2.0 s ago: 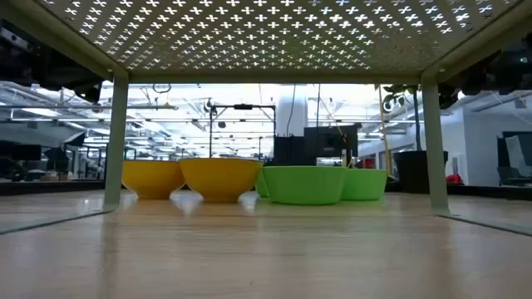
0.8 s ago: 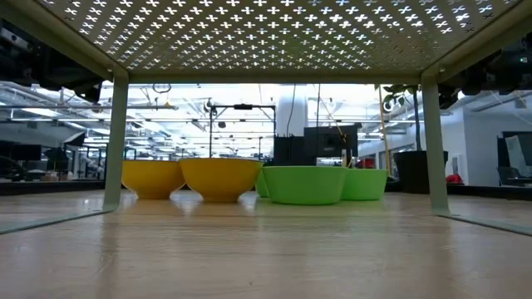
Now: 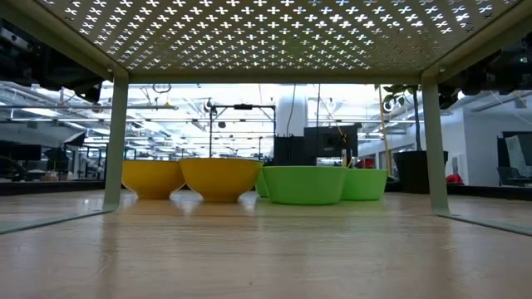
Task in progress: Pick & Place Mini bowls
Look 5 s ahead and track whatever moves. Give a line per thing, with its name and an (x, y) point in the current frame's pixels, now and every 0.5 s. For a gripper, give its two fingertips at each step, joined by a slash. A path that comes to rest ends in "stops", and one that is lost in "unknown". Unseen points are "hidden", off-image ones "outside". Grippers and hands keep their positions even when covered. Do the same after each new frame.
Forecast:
robot's right gripper: (398, 87)/(398, 87) (398, 87)/(398, 87) (398, 87)/(398, 87) (398, 86)/(398, 87) (398, 87)/(398, 87) (398, 87)/(398, 87) (396, 83)/(396, 83) (395, 94)/(395, 95) (374, 104)/(382, 111) (365, 154)/(375, 157) (361, 170)/(369, 171)

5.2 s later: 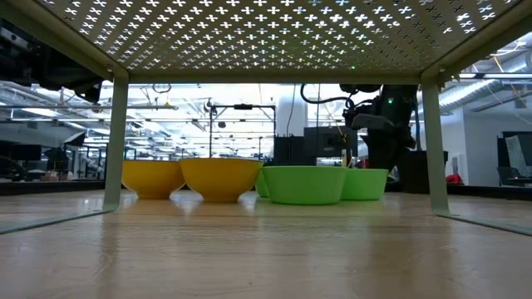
green bowl: (355, 184) (346, 147) (337, 110) hidden hidden hidden hidden hidden hidden hidden hidden
robot's right gripper: (363, 170)/(369, 171) (365, 170)/(365, 170) (343, 116)/(343, 116) (316, 5)/(316, 5) outside outside outside (405, 10)/(405, 10) (395, 2)/(394, 15) outside (289, 21)/(296, 29)

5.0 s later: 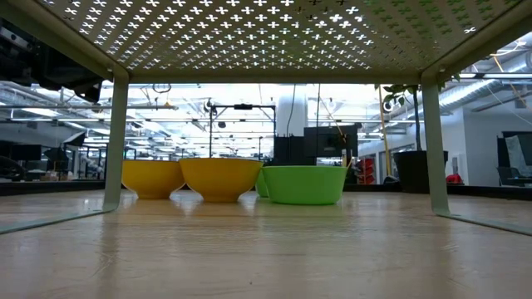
green bowl: (283, 184) (283, 184) (283, 184) (284, 184) (287, 184) hidden (293, 120) hidden hidden hidden hidden
robot's right gripper: (289, 21)/(296, 29) (299, 117)/(306, 117) (295, 154)/(303, 153) (299, 170)/(306, 169) (305, 173)/(308, 172) (303, 161)/(304, 161) (301, 60)/(301, 60) outside outside outside outside

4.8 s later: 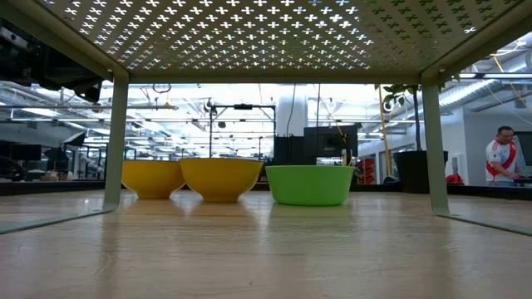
green bowl: (309, 184) (309, 184) (309, 184) (309, 184) (309, 184) (317, 182) (336, 183) (346, 184) stops
robot's right gripper: outside outside (323, 4)/(321, 15) (314, 109)/(311, 114) (320, 144)/(318, 148) (325, 166)/(322, 167) (340, 173)/(339, 167) (348, 166)/(349, 166) (349, 167)/(350, 167) (333, 162)/(337, 163) (344, 179)/(348, 179)

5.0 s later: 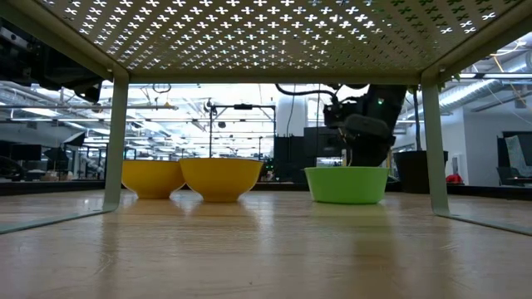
green bowl: (347, 184) (347, 184) (347, 184) (347, 184) (347, 184) (353, 184) (353, 184) (352, 184) (352, 184) (349, 171) (347, 143)
robot's right gripper: (344, 179)/(348, 179) (347, 180)/(350, 180) (347, 181)/(350, 180) (347, 181)/(350, 180) (348, 180)/(349, 180) (348, 180)/(349, 180) (348, 180)/(348, 180) (348, 180)/(348, 180) (345, 179)/(345, 179) (340, 163)/(340, 163) (337, 138)/(337, 138)

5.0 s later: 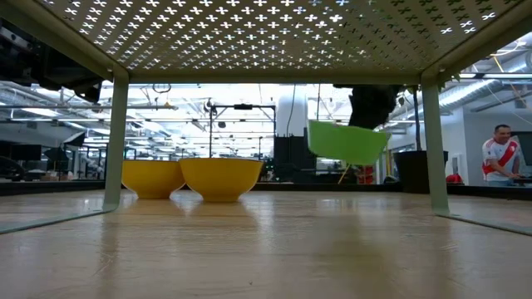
green bowl: (347, 143) (343, 110) (343, 79) (348, 33) hidden hidden hidden hidden hidden hidden hidden
robot's right gripper: (337, 138)/(337, 138) (332, 113)/(332, 113) (330, 87)/(330, 87) (320, 38)/(320, 38) (321, 19)/(321, 19) outside outside outside outside outside outside

